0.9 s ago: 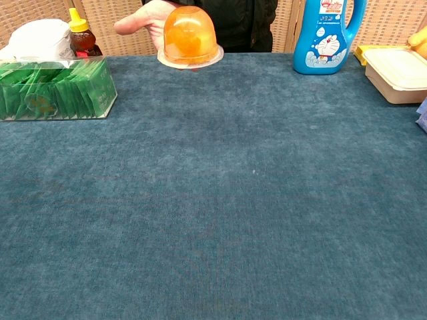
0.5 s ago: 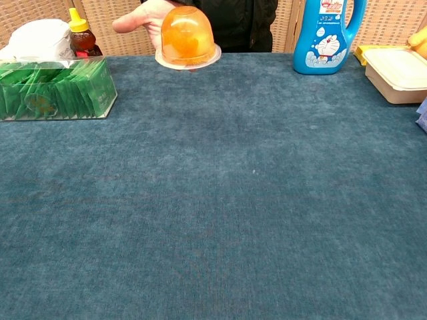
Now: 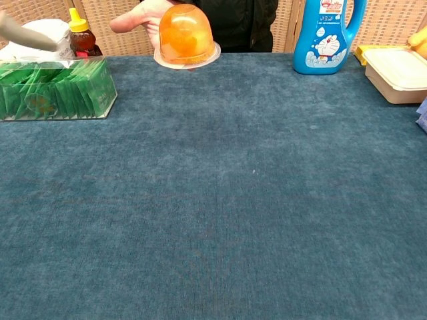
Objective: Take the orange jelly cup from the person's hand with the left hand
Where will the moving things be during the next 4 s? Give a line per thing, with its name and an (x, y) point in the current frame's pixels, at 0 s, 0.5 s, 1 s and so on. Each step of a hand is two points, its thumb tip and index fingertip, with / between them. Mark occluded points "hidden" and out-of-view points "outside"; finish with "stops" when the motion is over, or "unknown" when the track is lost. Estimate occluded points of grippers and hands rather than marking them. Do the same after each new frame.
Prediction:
orange jelly cup: (186, 37) (187, 37) (188, 42) (188, 46) (191, 45) (199, 9) (119, 28) (113, 96) (131, 120)
left robot hand: (56, 47)/(67, 0) (182, 45)/(190, 0) (185, 50)/(191, 0) (186, 54)/(190, 15) (191, 52)/(191, 25) (198, 9)/(199, 0) (112, 32)/(120, 2) (107, 104)/(115, 76) (127, 127)/(133, 101)
person's hand: (111, 26)/(177, 67) (111, 27)/(178, 67) (112, 32)/(179, 70) (113, 37)/(179, 72) (113, 39)/(183, 71) (117, 27)/(192, 58) (121, 19)/(187, 61) (127, 20)/(188, 54) (118, 15)/(181, 49)

